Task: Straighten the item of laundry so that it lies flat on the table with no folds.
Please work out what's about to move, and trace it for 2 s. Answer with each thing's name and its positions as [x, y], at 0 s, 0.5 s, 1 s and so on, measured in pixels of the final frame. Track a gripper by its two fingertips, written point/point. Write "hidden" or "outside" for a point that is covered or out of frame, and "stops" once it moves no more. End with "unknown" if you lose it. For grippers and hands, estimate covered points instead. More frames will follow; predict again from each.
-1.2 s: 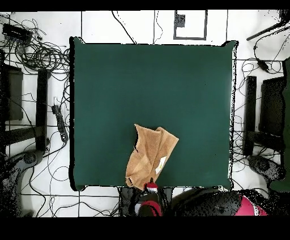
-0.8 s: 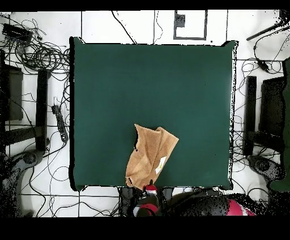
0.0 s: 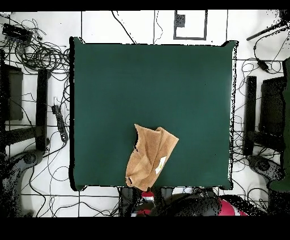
gripper: [150, 190]/[150, 198] [143, 195]/[143, 204] [139, 199]/[141, 208] [140, 198]/[145, 205] [144, 194]/[150, 200]

